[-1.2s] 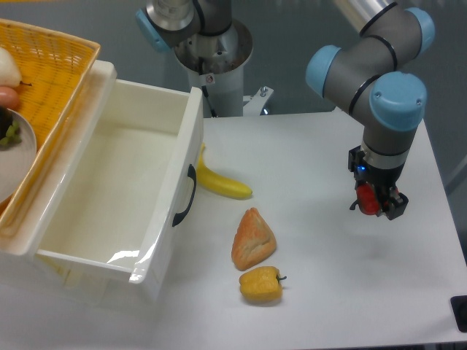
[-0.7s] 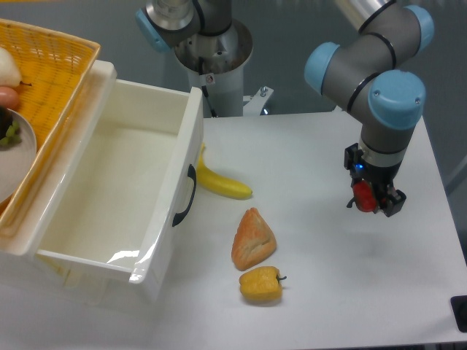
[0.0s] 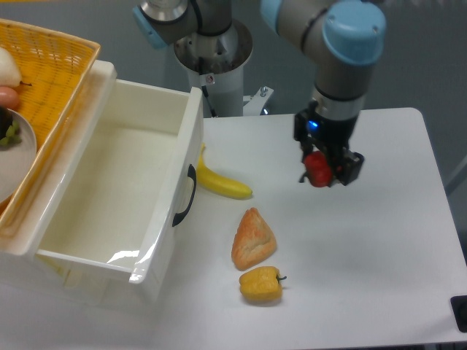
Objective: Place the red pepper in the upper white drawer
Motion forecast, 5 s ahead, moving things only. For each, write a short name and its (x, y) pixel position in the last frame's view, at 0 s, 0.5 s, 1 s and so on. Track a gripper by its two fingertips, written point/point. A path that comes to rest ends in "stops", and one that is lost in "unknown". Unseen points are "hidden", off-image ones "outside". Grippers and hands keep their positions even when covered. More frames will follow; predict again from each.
red bell pepper: (323, 168) (253, 158) (184, 149) (147, 154) (135, 166) (128, 176) (128, 182) (130, 182) (130, 182) (132, 187) (134, 189)
gripper: (319, 182)/(304, 167) (267, 172)/(252, 158) (175, 162)/(167, 146) (137, 168)/(132, 151) (124, 180)/(121, 162) (120, 188)/(118, 170) (118, 194)/(117, 175) (121, 192)/(120, 174) (122, 192)/(121, 172) (123, 196)/(122, 166) (120, 199)/(119, 163)

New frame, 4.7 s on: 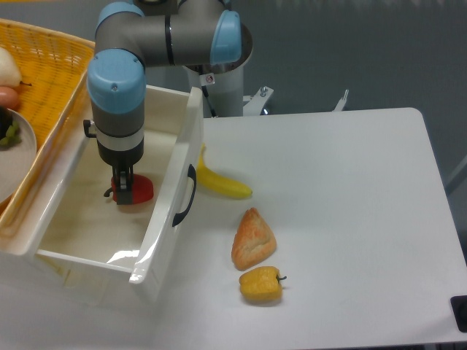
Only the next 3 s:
gripper: (121, 199)/(120, 165) (120, 199)/(119, 164) (119, 199)/(118, 165) (139, 186)/(128, 154) (208, 191)/(175, 161) (298, 196)/(255, 173) (347, 204)/(310, 182)

